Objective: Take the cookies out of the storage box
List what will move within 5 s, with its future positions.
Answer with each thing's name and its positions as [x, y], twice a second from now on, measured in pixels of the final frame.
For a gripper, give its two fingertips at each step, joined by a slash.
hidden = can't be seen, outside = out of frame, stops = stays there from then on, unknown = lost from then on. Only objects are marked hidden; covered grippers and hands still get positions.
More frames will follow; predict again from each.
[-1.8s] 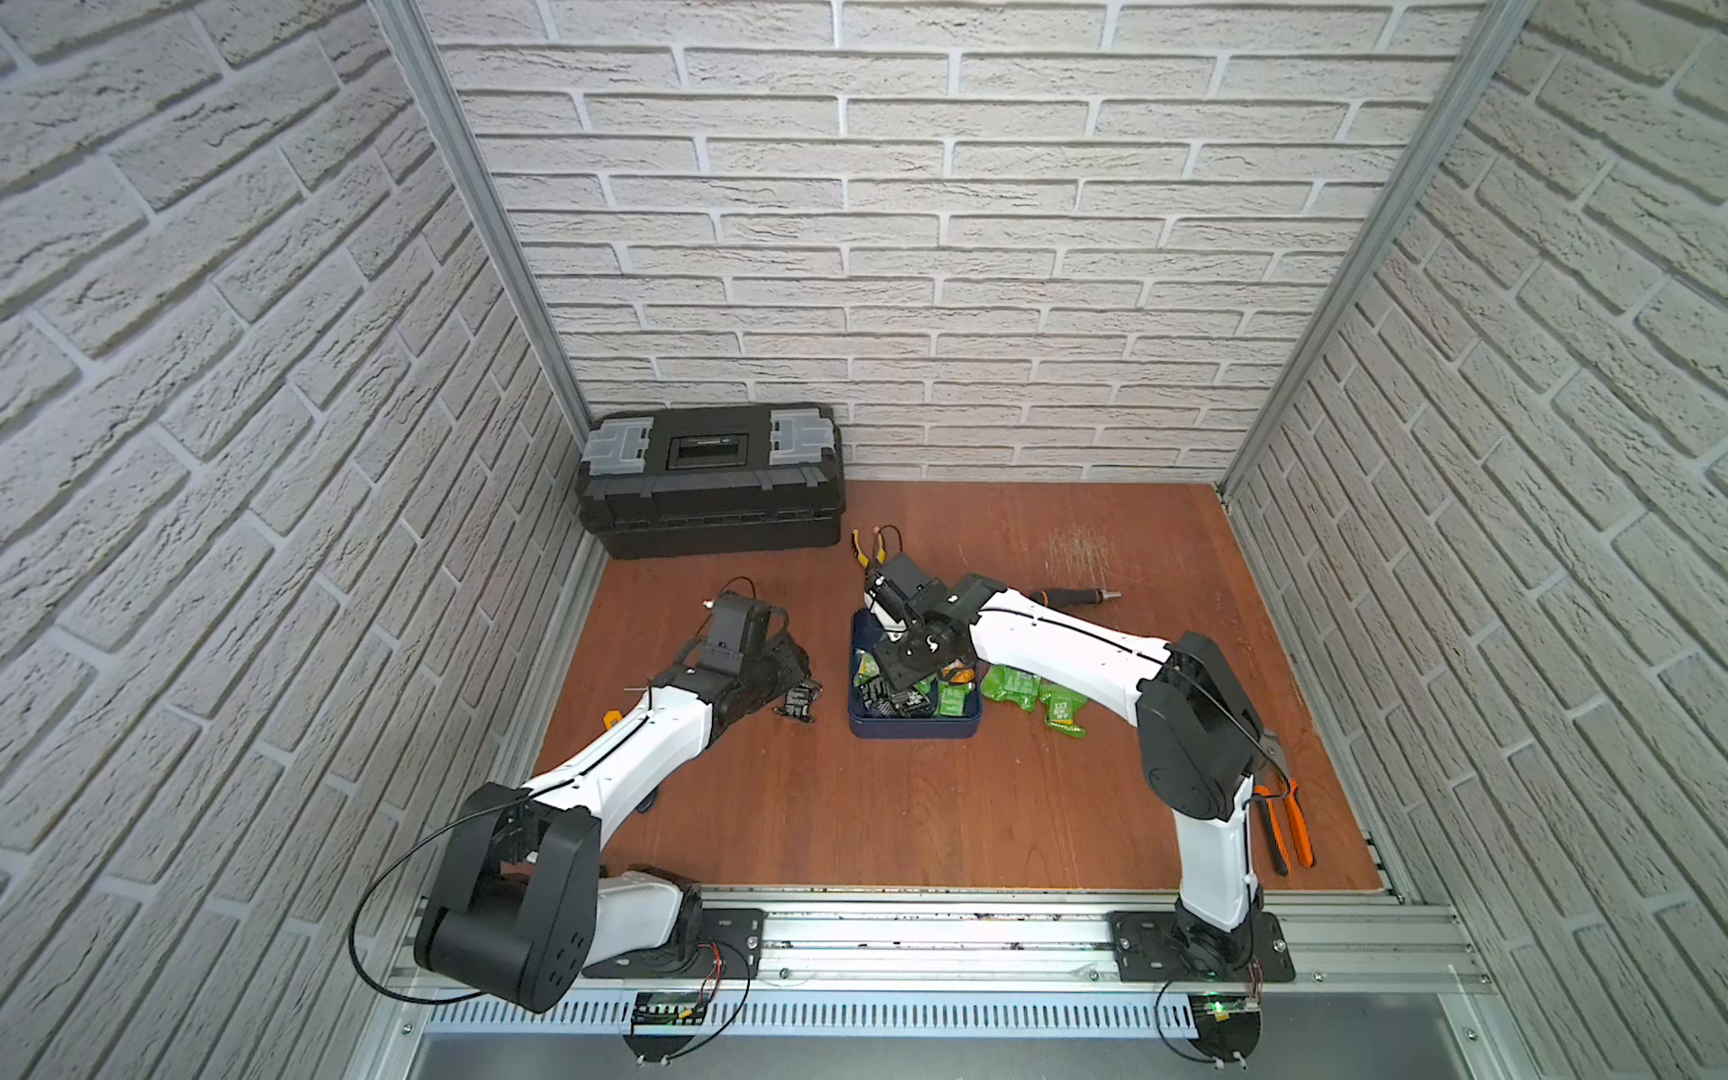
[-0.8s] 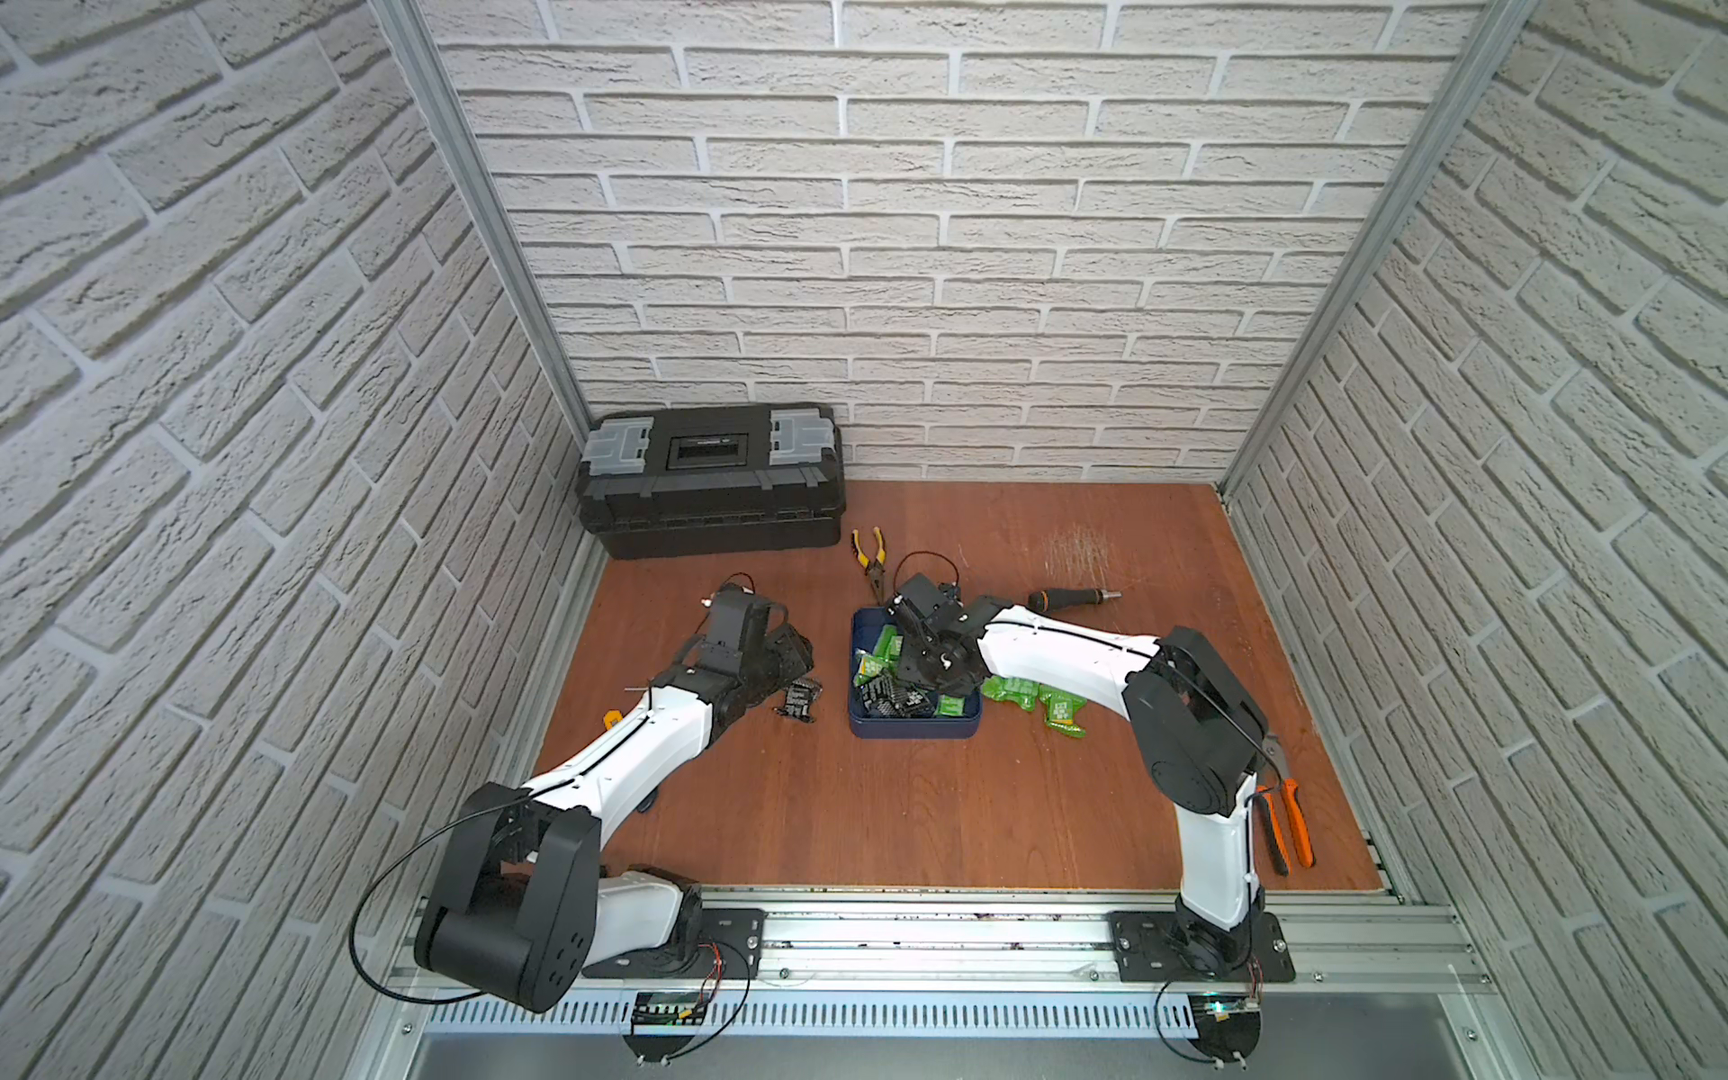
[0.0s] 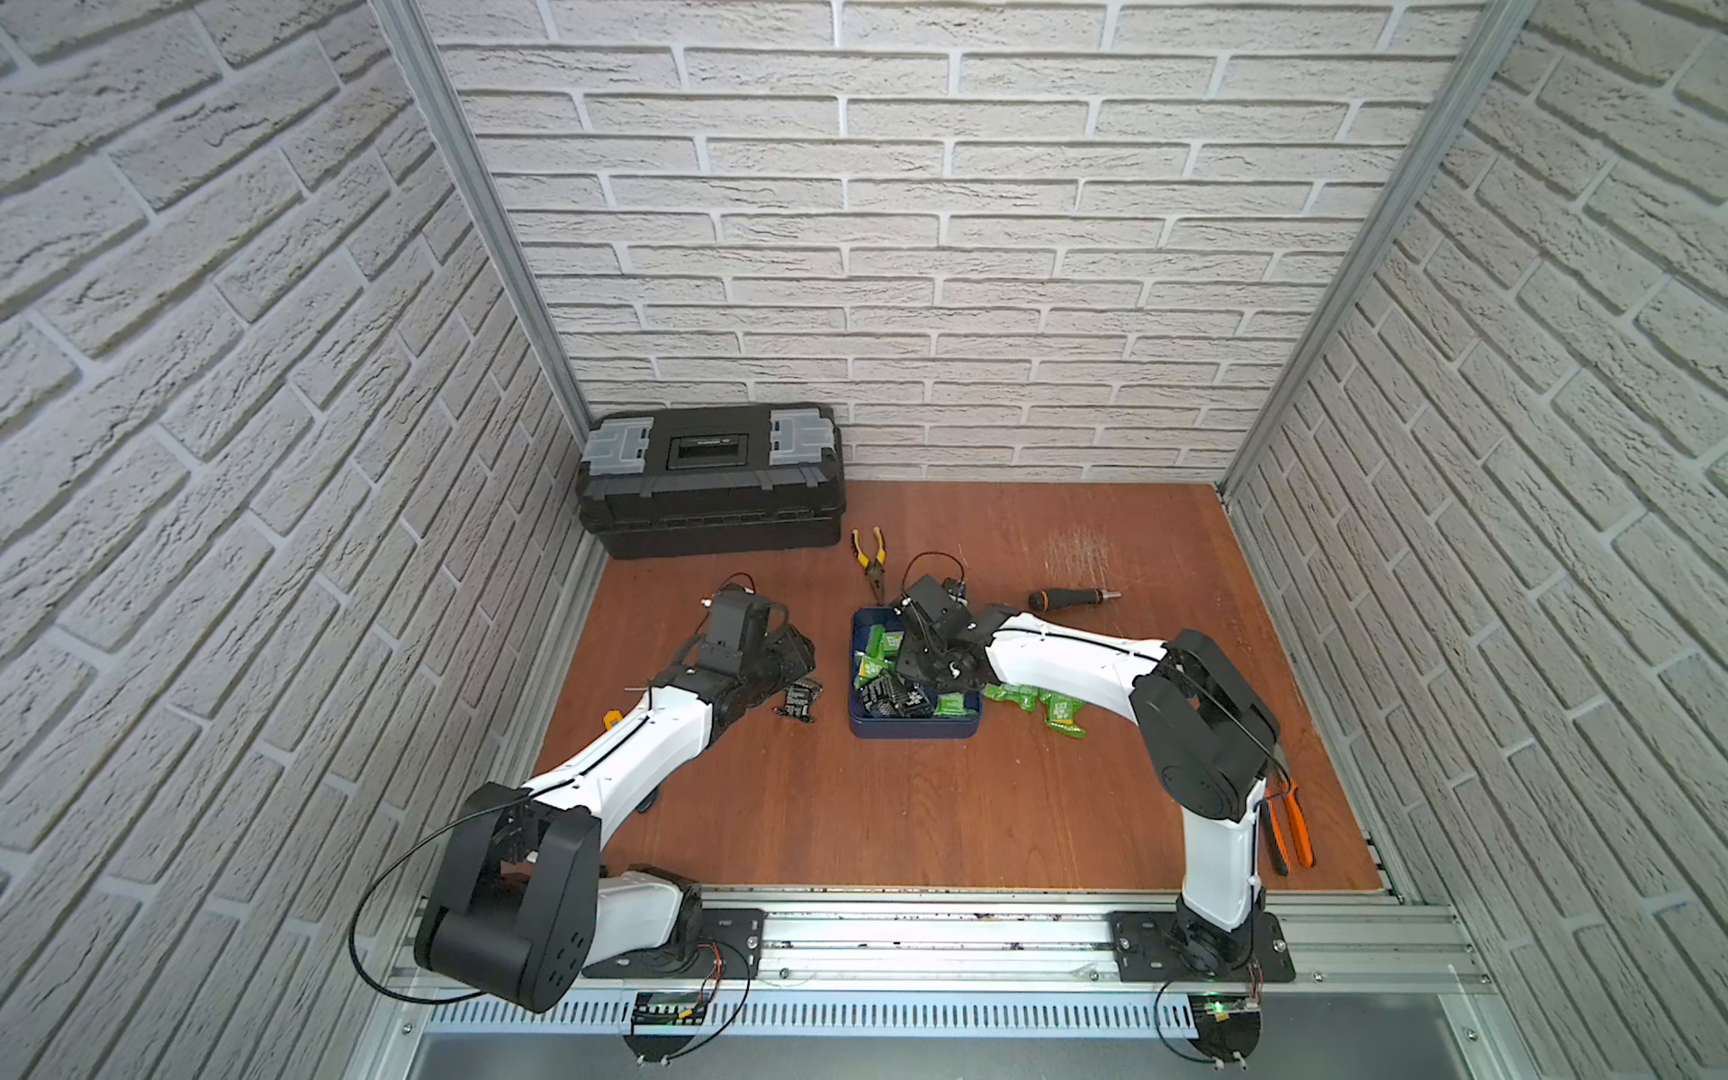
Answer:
green cookie packet: hidden hidden [1027, 645] [1062, 660] [1064, 657] [1066, 654] [1067, 653] [1067, 653] [1067, 653] [1067, 653] hidden
left gripper: [799, 680]/[815, 670] [813, 674]/[832, 663] [841, 670]/[864, 660] [872, 672]/[897, 665] [879, 672]/[904, 667] [897, 669]/[923, 663] [918, 668]/[945, 664] [935, 671]/[963, 668] [935, 672]/[963, 671] [938, 671]/[956, 671] [933, 670]/[947, 670]
right gripper: [904, 675]/[915, 680] [958, 653]/[968, 660] [1022, 655]/[1030, 663] [1056, 665]/[1065, 674] [1063, 660]/[1073, 673] [1073, 651]/[1088, 670] [1080, 653]/[1096, 675] [1083, 659]/[1099, 680] [1083, 660]/[1099, 682] [1083, 663]/[1099, 685] [1045, 660]/[1059, 682]

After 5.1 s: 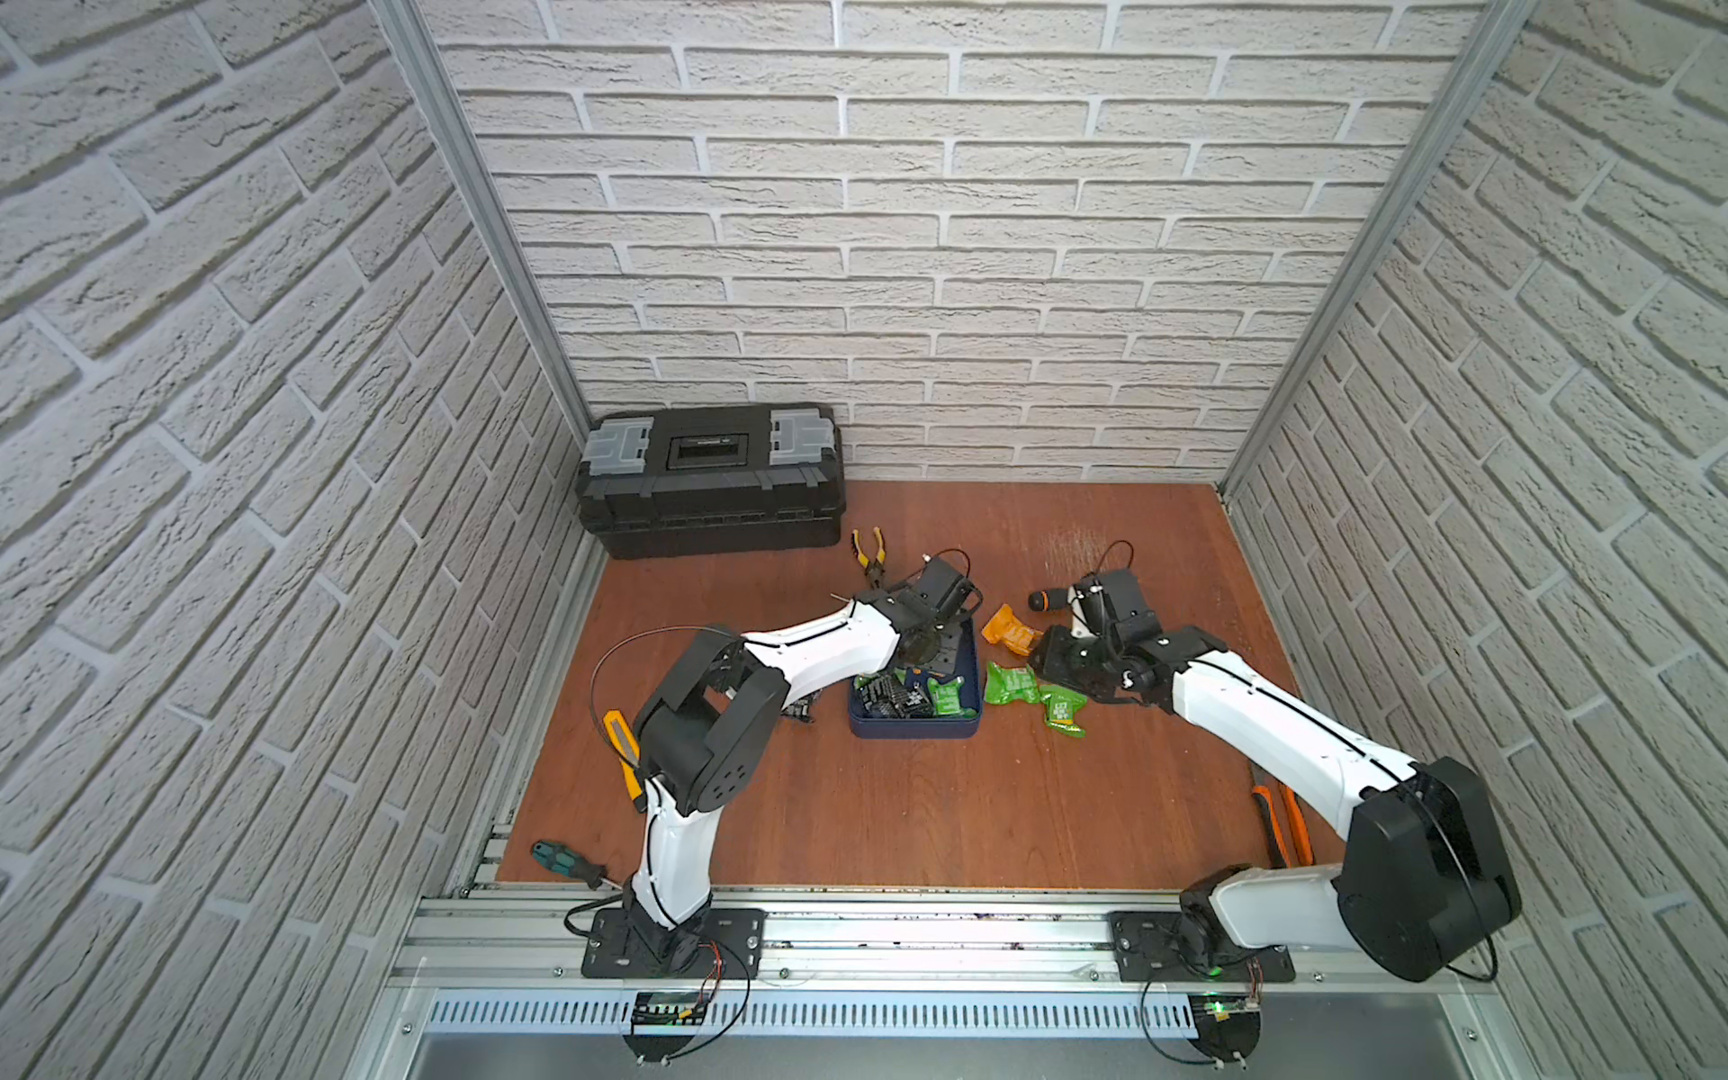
left gripper: [932, 670]/[945, 670] [888, 667]/[902, 664] [815, 678]/[829, 672] [810, 686]/[824, 680] [802, 672]/[818, 670] [792, 672]/[825, 670] [803, 669]/[834, 661] [825, 681]/[848, 666] stops
right gripper: [1034, 659]/[1048, 680] [980, 667]/[1004, 680] [972, 672]/[996, 683] [972, 672]/[996, 683] [977, 670]/[1002, 680] [977, 670]/[1002, 680] [965, 669]/[989, 680] [926, 674]/[950, 685] [896, 694]/[921, 707] [888, 688]/[913, 699] [894, 675]/[918, 686]

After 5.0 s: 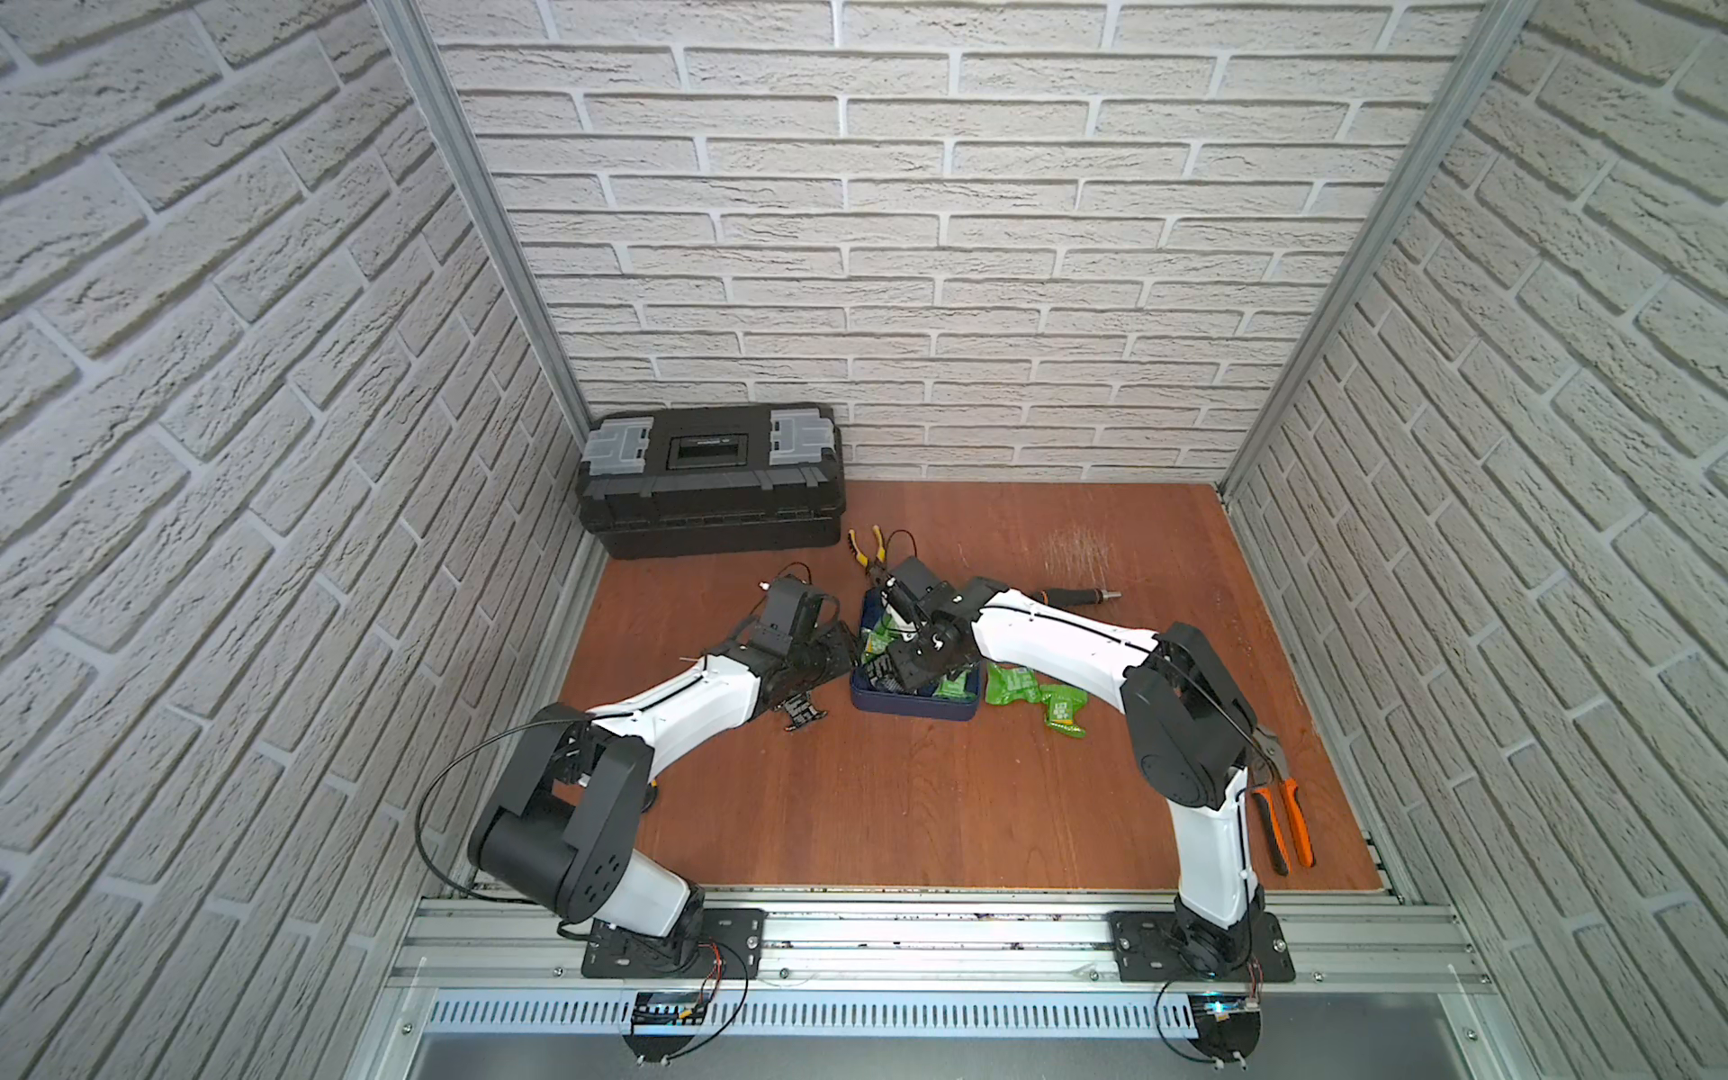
green cookie packet: [877, 645] [877, 645] [887, 648] [888, 651] [888, 653] hidden hidden [929, 656] [924, 656] [918, 645] [1015, 697]
right gripper: [894, 675]/[918, 686] [915, 659]/[942, 664] [917, 648]/[947, 653] [896, 651]/[926, 656] [890, 651]/[919, 658] [891, 651]/[918, 659] [896, 658]/[918, 662] [908, 655]/[925, 656] [911, 648]/[924, 648] [913, 640]/[926, 640] [1002, 697]/[1015, 697]

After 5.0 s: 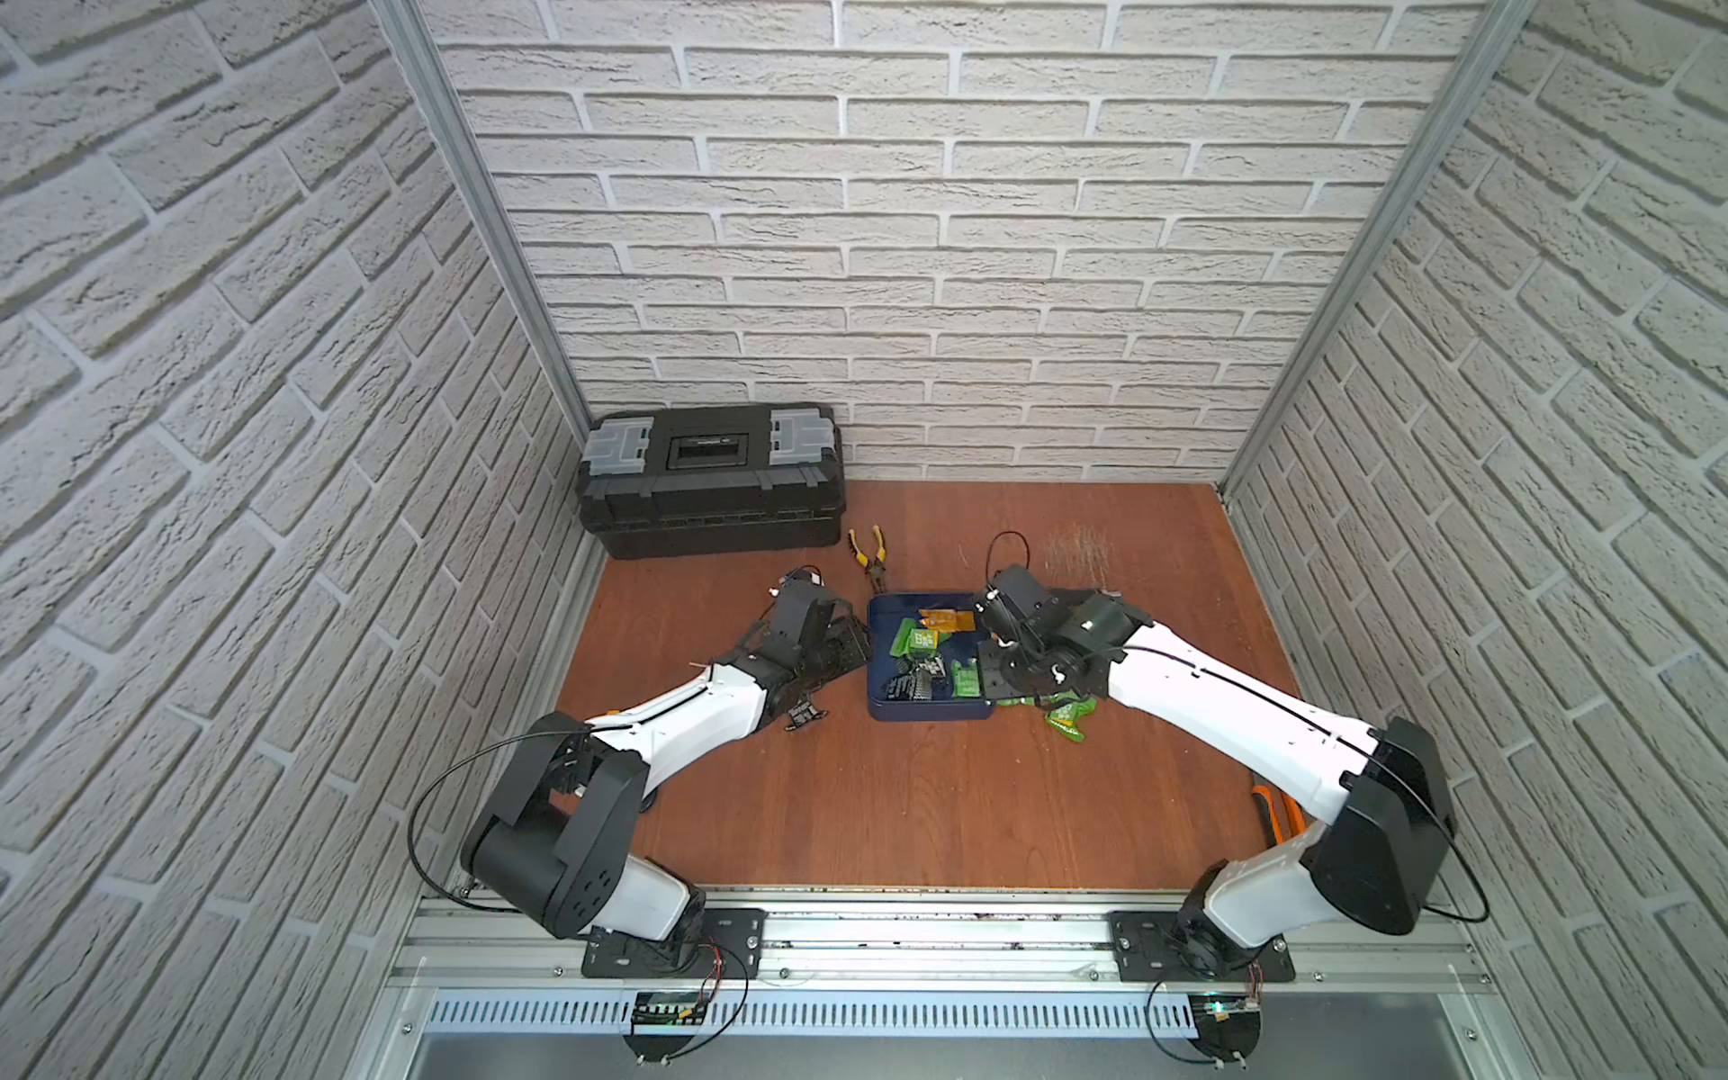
green cookie packet: [1015, 697] [1029, 748] stops
right gripper: [1002, 697]/[1015, 697] [1015, 748]/[1029, 748] [1012, 745]/[1037, 748] [1004, 705]/[1037, 710] [934, 659]/[964, 664] [932, 661]/[961, 667] [913, 653]/[942, 659] [902, 651]/[929, 656] [902, 651]/[918, 656] [902, 649]/[915, 654] [910, 631]/[923, 637]

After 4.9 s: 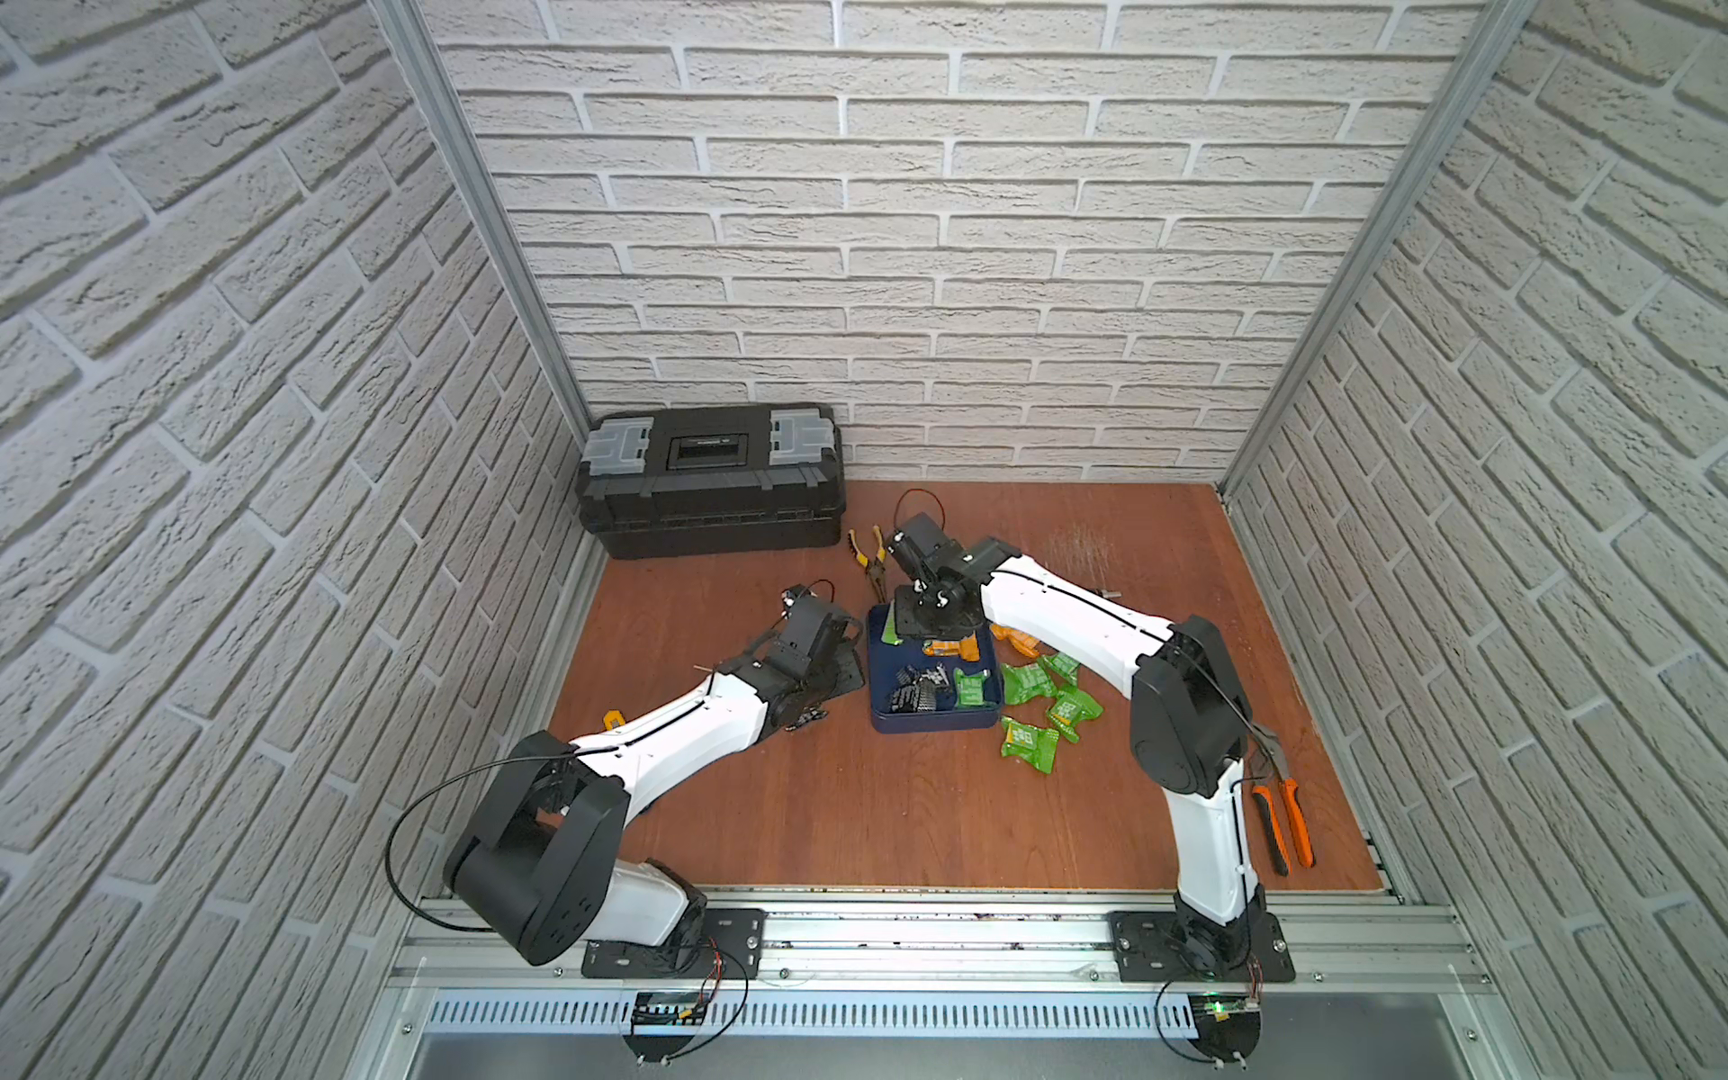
green cookie packet: [899, 626] [950, 632] [1085, 667] [1093, 684] stops
right gripper: [899, 629]/[913, 634] [956, 640]/[967, 645] [1077, 670]/[1088, 675] [1088, 671]/[1100, 679] [1085, 667]/[1107, 686] [1053, 664]/[1075, 678] [953, 667]/[983, 672] [926, 659]/[959, 661] [926, 651]/[956, 653] stops

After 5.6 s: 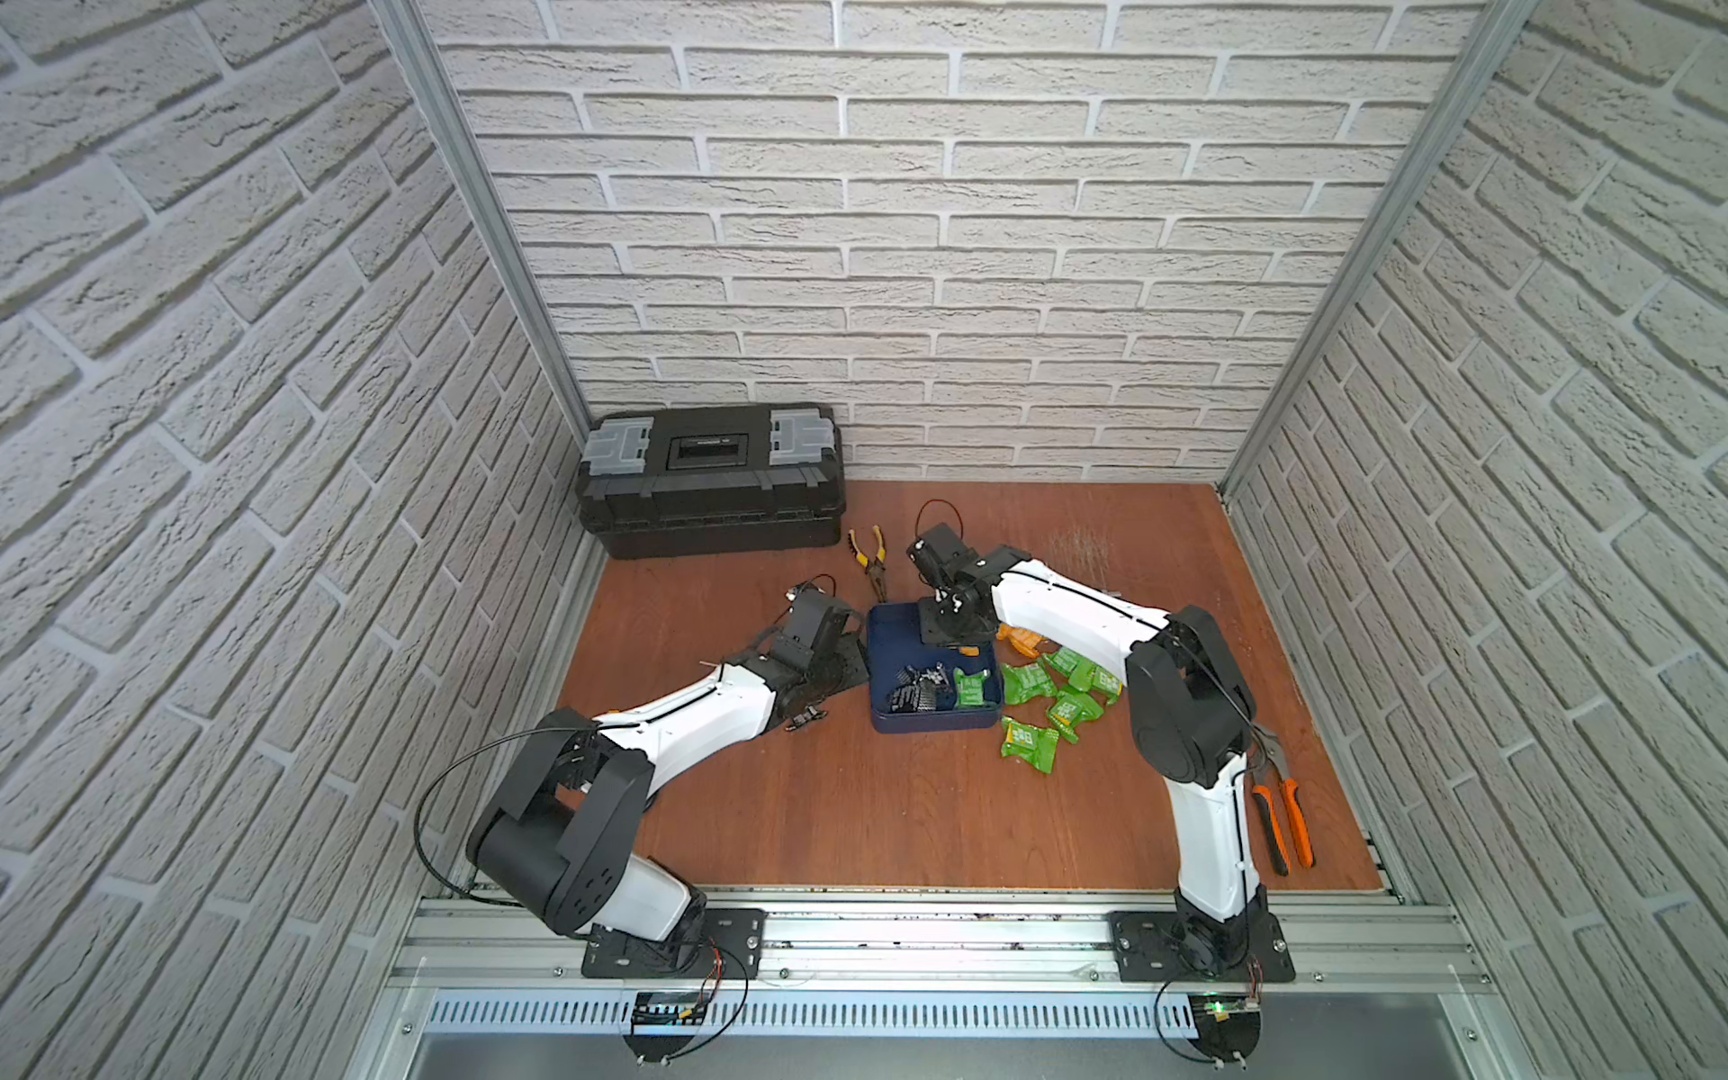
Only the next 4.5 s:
orange cookie packet: [959, 643] hidden [1115, 761] stops
left gripper: [851, 688]/[869, 670] [851, 687]/[869, 670] [851, 684]/[869, 668] [862, 681]/[883, 668] [891, 674]/[917, 669] [914, 692]/[947, 690] [908, 694]/[939, 697] stops
right gripper: [937, 643]/[950, 643] [1016, 678]/[1030, 679] [1082, 735]/[1096, 740] [1084, 742]/[1101, 753] [1066, 702]/[1087, 719] [1053, 691]/[1074, 710] [1050, 691]/[1071, 710] stops

